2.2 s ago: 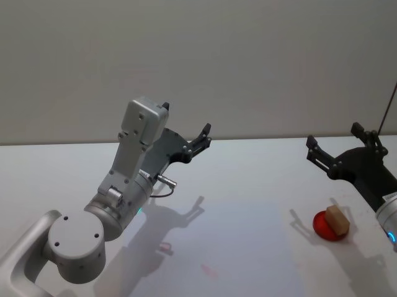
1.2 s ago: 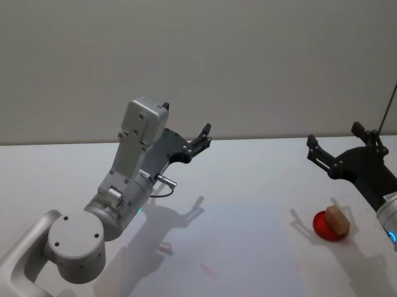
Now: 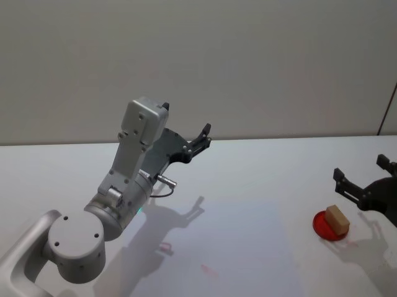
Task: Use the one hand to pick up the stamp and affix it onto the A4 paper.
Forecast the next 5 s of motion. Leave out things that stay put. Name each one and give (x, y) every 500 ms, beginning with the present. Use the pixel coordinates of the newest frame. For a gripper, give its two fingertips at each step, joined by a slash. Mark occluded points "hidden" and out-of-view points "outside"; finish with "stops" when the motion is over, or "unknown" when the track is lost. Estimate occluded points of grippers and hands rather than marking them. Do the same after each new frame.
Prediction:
wooden stamp: (337, 220) (337, 220) (337, 220) (337, 220) (337, 220) (337, 220) (337, 220) (337, 220) (340, 219) (344, 218) (344, 213)
robot's right gripper: (336, 175)/(377, 161) (331, 194)/(369, 180) (332, 210)/(369, 194) (331, 218)/(367, 201) (328, 228)/(363, 211) (327, 230)/(363, 216) (325, 227)/(361, 214) (323, 224)/(359, 212) (325, 218)/(351, 209) (335, 216)/(346, 213) (338, 212)/(346, 209)

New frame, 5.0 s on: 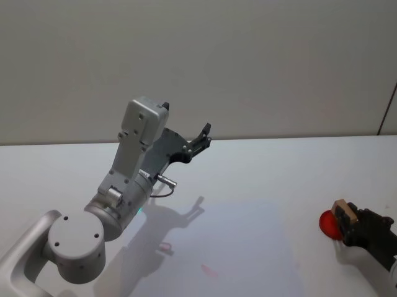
wooden stamp: (344, 213) (328, 207) (297, 214) (257, 229) (232, 240) (231, 244) (233, 248) (236, 252) (237, 253) (236, 247) (234, 230)
robot's right gripper: (338, 212)/(346, 209) (327, 202)/(335, 199) (293, 210)/(301, 206) (241, 233)/(248, 226) (222, 243)/(228, 236) (221, 247)/(227, 239) (227, 249)/(233, 241) (230, 254)/(236, 246) (232, 256)/(238, 249) (232, 254)/(238, 247) (225, 230)/(231, 224)

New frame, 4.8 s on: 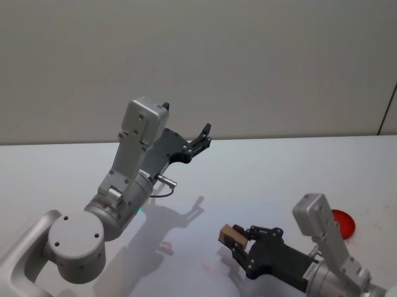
wooden stamp: (233, 239) (235, 218) (269, 204) (308, 200) (338, 205) (352, 213) (351, 216) (350, 218) (347, 218) stops
robot's right gripper: (227, 241)/(233, 234) (229, 220)/(236, 213) (262, 205)/(269, 199) (303, 199)/(310, 194) (332, 204)/(340, 200) (348, 213)/(355, 208) (348, 216)/(356, 212) (340, 219)/(347, 214) (338, 218)/(346, 214) stops

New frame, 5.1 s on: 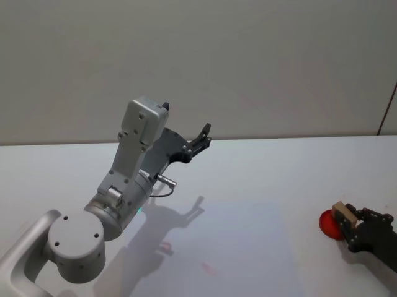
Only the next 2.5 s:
robot's right gripper: (338, 215)/(345, 211) (338, 215)/(345, 211) (334, 219)/(345, 212) (326, 214)/(353, 198) (323, 196)/(357, 176) unknown

